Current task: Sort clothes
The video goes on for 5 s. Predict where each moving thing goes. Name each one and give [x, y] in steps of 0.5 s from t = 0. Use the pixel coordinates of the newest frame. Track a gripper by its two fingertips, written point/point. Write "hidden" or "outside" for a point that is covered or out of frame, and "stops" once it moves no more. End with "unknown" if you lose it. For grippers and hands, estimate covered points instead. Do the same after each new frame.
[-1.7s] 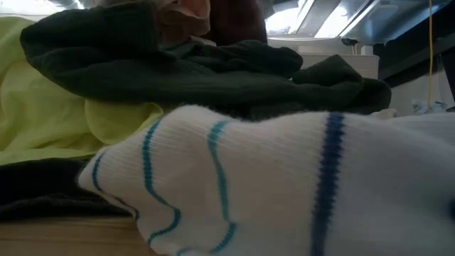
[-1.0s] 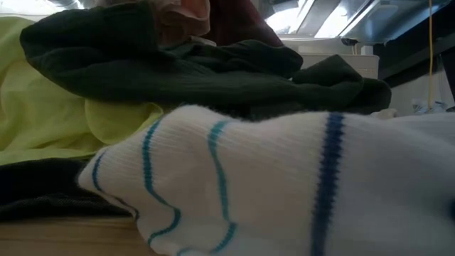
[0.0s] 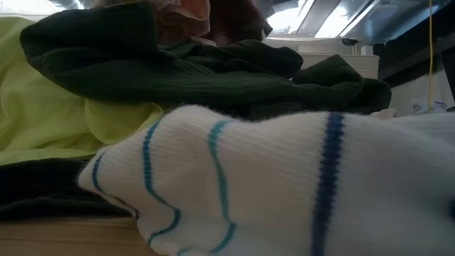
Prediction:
dark red plaid garment: [232, 21] [225, 25] [213, 20] hidden hidden hidden hidden hidden hidden hidden hidden
pale pink garment: [175, 21] [175, 21] [175, 21] [175, 21] [172, 21] [168, 19] [164, 18] [207, 15] [247, 20] [270, 30] [276, 32]
robot's left gripper: outside [223, 18]/[223, 18] [239, 36]/[242, 36] [204, 19]/[202, 15] [150, 24]/[132, 13] outside outside outside outside outside outside
robot's right gripper: outside outside outside outside [222, 25]/[231, 41] [190, 7]/[199, 18] [178, 39]/[187, 46] [199, 5]/[200, 6] outside [266, 29]/[271, 32] outside

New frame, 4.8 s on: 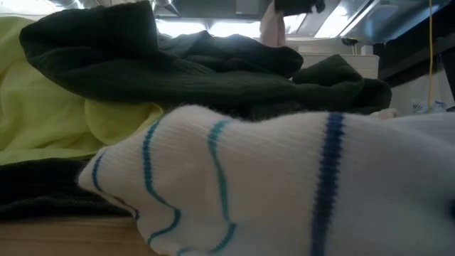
pale pink garment: [273, 30] [281, 36] [290, 42] [289, 44] [287, 46] [287, 50] hidden hidden hidden hidden hidden
white sock with dark heel: [428, 132] [428, 132] [428, 132] [428, 132] [428, 132] [428, 132] [428, 132] [428, 132] [428, 132] [422, 121] [400, 79]
beige sock: [390, 129] [390, 129] [390, 129] [390, 129] [390, 129] [390, 129] [390, 129] [390, 129] [390, 129] [392, 126] [403, 112]
robot's right gripper: [270, 9]/[278, 15] outside [291, 11]/[303, 6] [303, 14]/[309, 18] [316, 24]/[317, 33] [284, 38]/[294, 31] outside/[298, 7] [435, 15]/[387, 59] outside/[446, 157] outside/[430, 166] [453, 212]/[404, 206]

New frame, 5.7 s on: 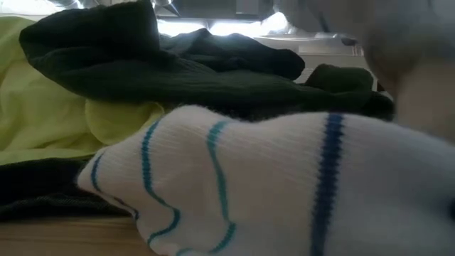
white sock with dark heel: [370, 21] [337, 25] [304, 30] hidden hidden hidden hidden hidden hidden hidden hidden
beige sock: [418, 92] hidden hidden hidden hidden hidden hidden hidden hidden [339, 41] [286, 6]
robot's right gripper: outside outside outside [283, 30]/[289, 31] [292, 33]/[303, 38] outside/[313, 11] [434, 67]/[393, 78] outside/[407, 165] [429, 140]/[422, 140] outside outside

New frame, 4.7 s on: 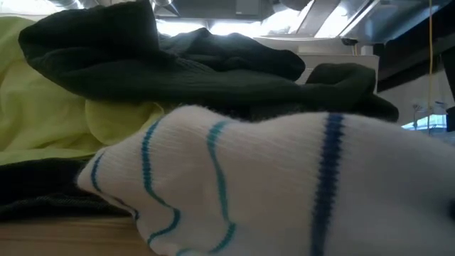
beige sock: [294, 3] [281, 9] hidden hidden hidden hidden hidden hidden hidden hidden hidden
white sock with blue stripes: [283, 185] [283, 185] [283, 185] [283, 185] [283, 185] [283, 185] [283, 185] [283, 185] [283, 186] [287, 186] [295, 152]
robot's right gripper: outside [290, 2]/[291, 3] [283, 16]/[289, 17] outside/[287, 6] outside outside outside/[270, 2] outside/[219, 48] [189, 95]/[190, 120] [184, 128]/[187, 131] [202, 15]/[202, 17]

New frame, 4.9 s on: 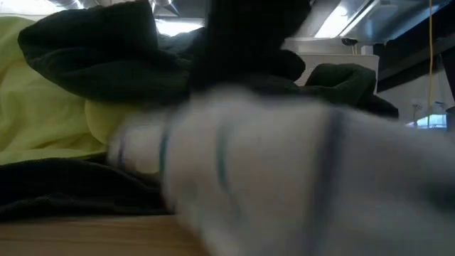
white sock with blue stripes: [296, 175] [294, 59] [286, 21] [270, 39] hidden hidden hidden hidden hidden hidden hidden
robot's right gripper: [203, 79]/[203, 80] outside outside [269, 20]/[269, 20] [283, 54]/[284, 54] [281, 64]/[285, 65] [265, 8]/[272, 18] outside [285, 27]/[267, 42] [241, 80]/[234, 75] [241, 89]/[238, 87]

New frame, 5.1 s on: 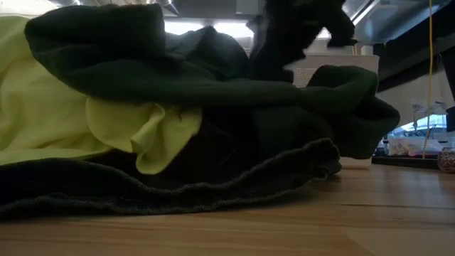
dark green garment: [212, 78] [260, 55] [277, 54] [282, 42] [280, 41] [277, 40] [283, 54] hidden hidden hidden hidden
robot's right gripper: [241, 82]/[240, 81] outside outside outside outside outside [290, 46]/[291, 46] [295, 96]/[295, 95] [287, 63]/[294, 62] outside/[271, 3] [274, 2]/[263, 21]

